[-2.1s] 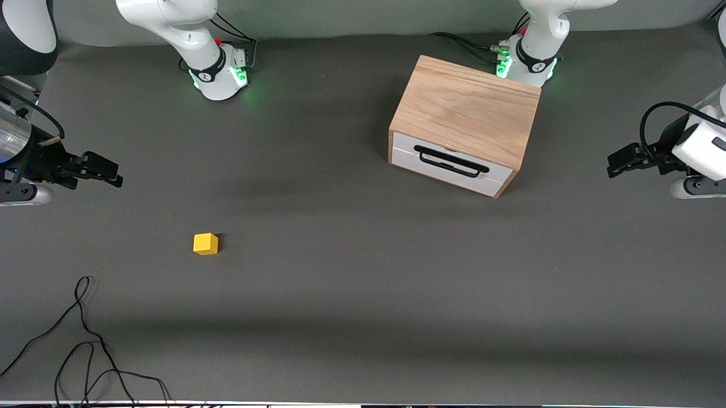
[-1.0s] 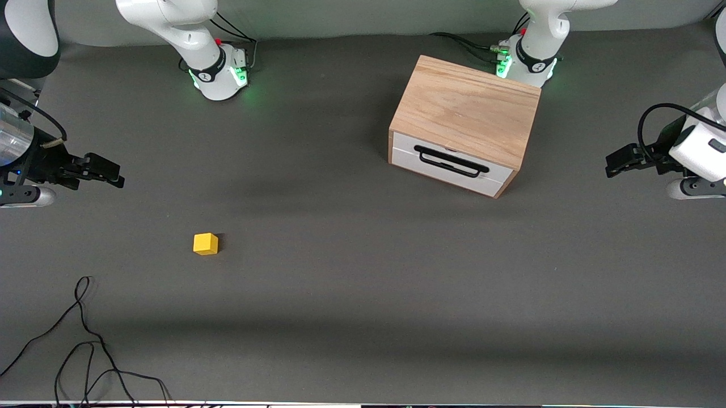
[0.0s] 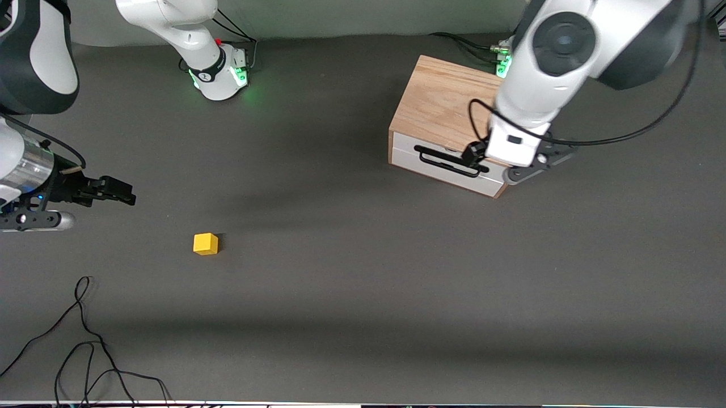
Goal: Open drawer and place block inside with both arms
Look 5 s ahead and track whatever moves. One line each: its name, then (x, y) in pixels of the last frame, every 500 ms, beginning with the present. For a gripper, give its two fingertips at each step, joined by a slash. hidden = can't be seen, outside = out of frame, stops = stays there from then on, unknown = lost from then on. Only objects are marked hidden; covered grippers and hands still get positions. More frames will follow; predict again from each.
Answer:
white-fronted wooden drawer: (461, 139) (461, 139) (461, 139) (461, 139) (461, 139) (460, 140) (460, 141) (459, 142) (455, 154) (450, 165) (446, 175)
robot's left gripper: (476, 163)/(513, 144) (442, 161)/(468, 132) (440, 167)/(458, 133) (435, 186)/(448, 154) (439, 189)/(450, 158) (438, 194)/(449, 164) (438, 197)/(449, 168) (434, 203)/(445, 173) (429, 219)/(440, 189) (423, 233)/(435, 203) (419, 242)/(431, 212)
robot's right gripper: (93, 202)/(132, 201) (104, 210)/(142, 209) (113, 213)/(149, 213) (125, 223)/(160, 222) (143, 233)/(178, 230) (145, 235)/(180, 230) (150, 237)/(184, 232) (160, 244)/(193, 239) (174, 248)/(204, 243) (183, 247)/(211, 243) (185, 247)/(212, 244)

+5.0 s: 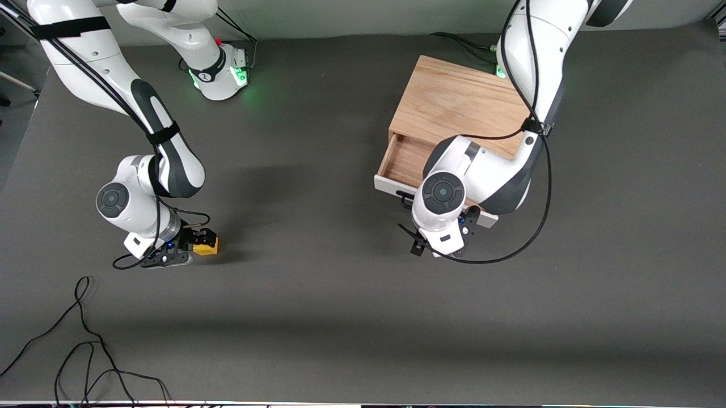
yellow block: (205, 244) (204, 244) (200, 243) (198, 239) (230, 206) (329, 175) (371, 175) (414, 176) stops
white-fronted wooden drawer: (446, 176) (443, 185) stops
robot's left gripper: (419, 244)/(431, 214) (414, 255)/(427, 225) (413, 265)/(426, 234) (457, 263)/(476, 230) (556, 222)/(591, 196) (611, 193)/(656, 182) (623, 176)/(671, 171) (615, 178)/(664, 176) (617, 173)/(666, 173) stops
robot's right gripper: (187, 248)/(212, 244) (196, 249)/(214, 247) (196, 253)/(212, 251) (186, 245)/(205, 242) (218, 208)/(241, 208) (326, 172)/(349, 175) (387, 176)/(408, 178) (401, 177)/(420, 180) (407, 172)/(426, 177) (403, 168)/(435, 176) (382, 173)/(418, 182)

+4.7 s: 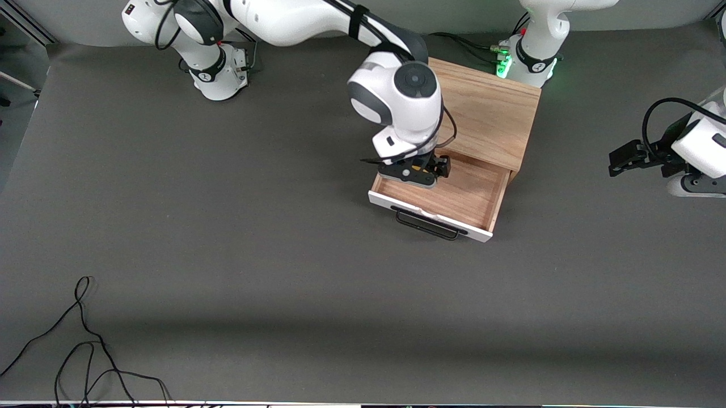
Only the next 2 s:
robot's right gripper: (401, 170)/(434, 179) (341, 185)/(379, 196) (218, 207)/(258, 215) (129, 197)/(163, 205) (99, 181)/(137, 183)

